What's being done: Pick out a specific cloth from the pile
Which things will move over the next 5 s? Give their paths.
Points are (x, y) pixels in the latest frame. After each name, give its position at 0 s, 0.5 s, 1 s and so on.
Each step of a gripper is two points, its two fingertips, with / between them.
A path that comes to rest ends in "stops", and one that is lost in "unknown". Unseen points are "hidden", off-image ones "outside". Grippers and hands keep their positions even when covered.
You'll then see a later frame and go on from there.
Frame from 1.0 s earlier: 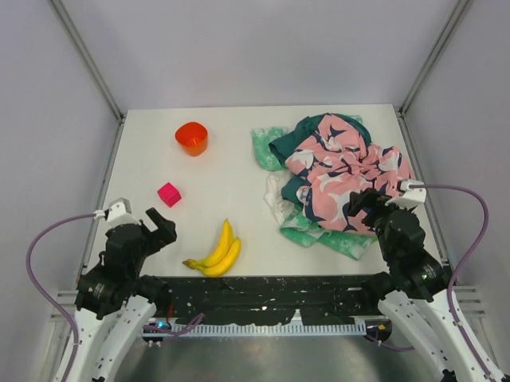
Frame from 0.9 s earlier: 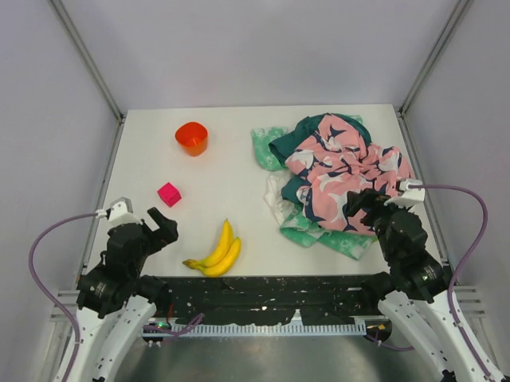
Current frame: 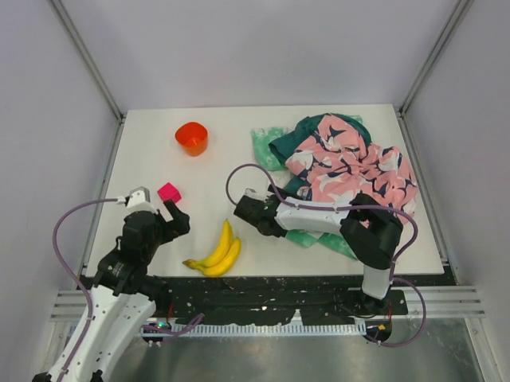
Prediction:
lime green cloth: hidden hidden hidden hidden (339, 200) (340, 199) (343, 201) (337, 199) (302, 184) (240, 142) (178, 142)
pink patterned cloth: (349, 175) (351, 174) (355, 171) (359, 164) (389, 182) (403, 200) (402, 202) (394, 204) (357, 209) (319, 214) (322, 214)
dark teal cloth: (317, 151) (317, 150) (319, 146) (319, 141) (324, 129) (344, 124) (348, 126) (348, 126) (346, 128) (328, 142) (330, 141)
green and white tie-dye cloth: (314, 195) (315, 194) (317, 192) (319, 193) (333, 181) (345, 177) (347, 177) (342, 174) (316, 168) (275, 184) (275, 178)
white cloth: (283, 197) (284, 195) (287, 194) (288, 194) (288, 193) (288, 193) (288, 193) (285, 192) (266, 182) (241, 168) (244, 166)
red cloth: hidden hidden hidden hidden (328, 141) (341, 140) (349, 140) (346, 138) (325, 135) (290, 167) (284, 158)
left gripper: (167, 201)/(154, 213) (170, 198)/(156, 210) (171, 197)/(158, 209) (176, 193)/(162, 206) (190, 186)/(176, 197) (260, 166)/(244, 170) (330, 166)/(316, 164) (333, 172)/(325, 168) (310, 142)/(306, 141) (233, 85)/(228, 85) (135, 89)/(130, 91)
right gripper: (280, 225)/(275, 236) (300, 222)/(295, 232) (309, 210)/(304, 218) (308, 203)/(302, 209) (358, 161)/(357, 166) (385, 161)/(385, 165) (383, 163)/(384, 168) (374, 164)/(375, 168) (344, 163)/(346, 167) (294, 166)/(298, 167) (292, 166)/(297, 167)

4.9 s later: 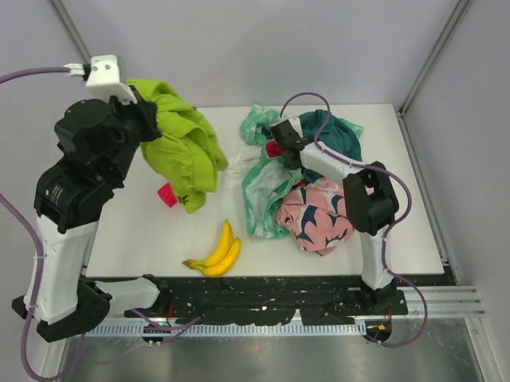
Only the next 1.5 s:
lime green cloth: (181, 142) (159, 142) (141, 156) (141, 169)
pink patterned cloth: (319, 214) (339, 214) (348, 215) (351, 215)
dark teal cloth: (328, 142) (343, 141) (350, 140) (351, 140)
green and white tie-dye cloth: (273, 178) (290, 178) (298, 178) (298, 179)
white cloth: (241, 166) (260, 166) (268, 166) (269, 166)
red cloth: (282, 159) (299, 152) (308, 149) (310, 148)
left gripper: (134, 88)/(129, 90) (138, 97)/(134, 99) (133, 114)/(128, 117) (141, 135)/(133, 141)
right gripper: (289, 166)/(294, 167) (311, 167)/(316, 168) (322, 168)/(327, 169) (326, 170)/(333, 172)

